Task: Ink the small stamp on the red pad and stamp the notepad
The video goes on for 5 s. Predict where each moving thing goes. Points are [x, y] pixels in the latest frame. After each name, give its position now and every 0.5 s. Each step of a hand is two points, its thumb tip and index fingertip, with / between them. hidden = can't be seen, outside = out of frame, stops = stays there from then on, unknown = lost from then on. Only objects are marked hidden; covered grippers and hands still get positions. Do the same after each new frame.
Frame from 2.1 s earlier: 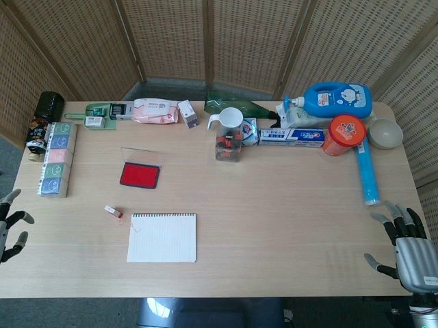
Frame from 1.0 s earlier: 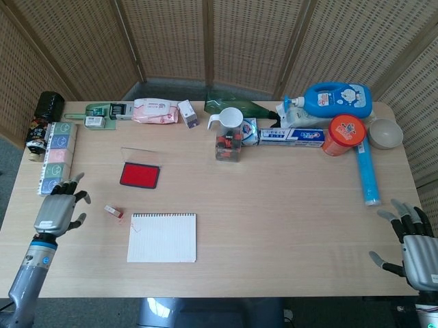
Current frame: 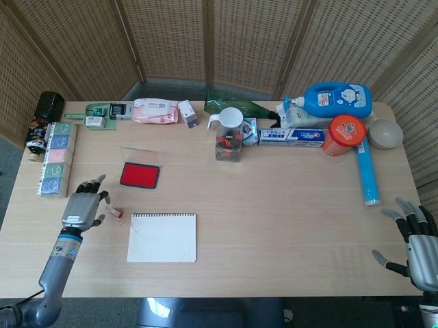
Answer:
small clear stamp with red end: [114, 211] [114, 211] [114, 211] [114, 210] [113, 202] [113, 187] [119, 180] [125, 178] [127, 178] [129, 177] [125, 189]
left robot hand: [103, 215]/[109, 204] [107, 214]/[114, 204] [109, 211]/[116, 203] [108, 210]/[114, 206] [106, 204]/[113, 200] [107, 189]/[113, 185] [112, 181]/[118, 177] [120, 180]/[125, 175] [122, 179]/[127, 175] [123, 179]/[129, 174] [117, 191]/[124, 187]

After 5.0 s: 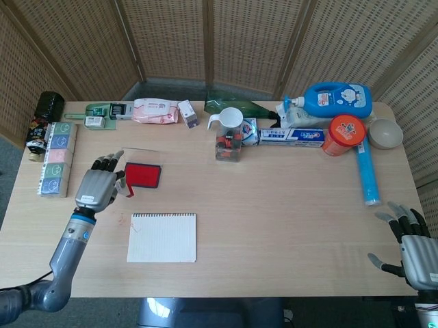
small clear stamp with red end: [125, 189] [127, 219] [131, 243] [124, 254] [129, 256] [130, 256] [130, 256] [129, 254] [120, 243] [93, 229] [71, 225]
left robot hand: [117, 191]/[124, 187] [121, 219]/[129, 215] [126, 243]/[132, 240] [120, 254]/[127, 251] [126, 256]/[132, 252] [127, 256]/[133, 254] [127, 256]/[133, 254] [125, 255]/[132, 251] [115, 243]/[122, 240] [88, 230]/[95, 227] [65, 226]/[72, 222]

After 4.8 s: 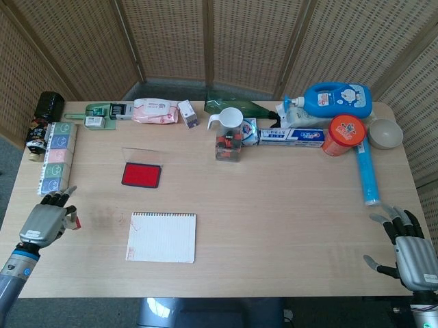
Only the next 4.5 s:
small clear stamp with red end: [71, 223] [70, 228] [79, 223] [91, 219] [94, 218] [95, 218] stops
left robot hand: [66, 224]/[73, 221] [64, 228]/[71, 225] [74, 224]/[81, 221] [85, 220]/[92, 216] [88, 220]/[95, 216] [90, 219]/[96, 215] [90, 219]/[96, 214] [92, 218]/[97, 210] [90, 219]/[96, 209] [71, 226]/[82, 185]

